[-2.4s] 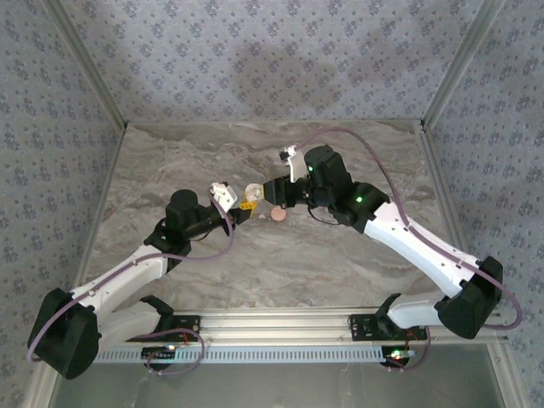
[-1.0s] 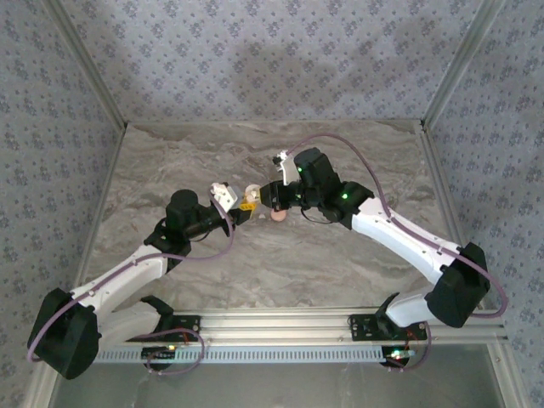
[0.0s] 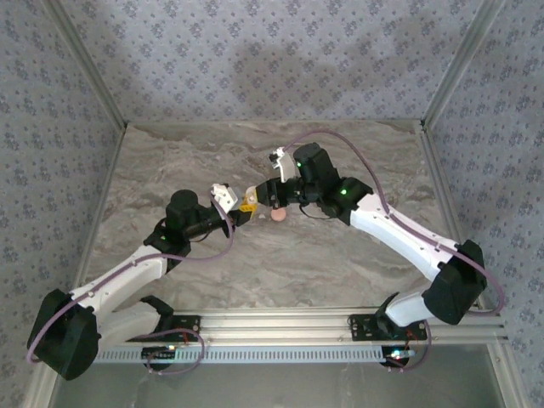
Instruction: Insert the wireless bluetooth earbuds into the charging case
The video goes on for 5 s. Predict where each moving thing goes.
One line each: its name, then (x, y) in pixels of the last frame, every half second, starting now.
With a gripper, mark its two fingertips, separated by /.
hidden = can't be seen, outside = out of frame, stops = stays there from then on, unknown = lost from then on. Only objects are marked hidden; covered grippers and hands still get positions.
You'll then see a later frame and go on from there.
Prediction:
white round charging case: (253, 196) (253, 196) (259, 204) (263, 210) (264, 213) (279, 195) (296, 206) (305, 214) stops
pink round case: (278, 214) (278, 214) (278, 214) (278, 214) (278, 214) (278, 214) (278, 214) (277, 214) (269, 211) stops
robot's left gripper: (253, 201)/(255, 205) (254, 203)/(256, 206) (258, 210)/(260, 214) (260, 214)/(262, 218) (260, 215)/(262, 219) (277, 200)/(279, 202) (299, 208)/(302, 207) (302, 219)/(309, 218) (274, 197)/(298, 197) (176, 175)/(207, 174) (149, 205)/(178, 200)
robot's right gripper: (254, 193)/(258, 192) (254, 193)/(262, 190) (271, 207)/(280, 181) (266, 227)/(266, 200) (278, 237)/(276, 216) (302, 203)/(317, 193) (321, 199)/(339, 199) (323, 202)/(341, 202) (331, 201)/(359, 200) (366, 203)/(396, 205) (357, 199)/(385, 198)

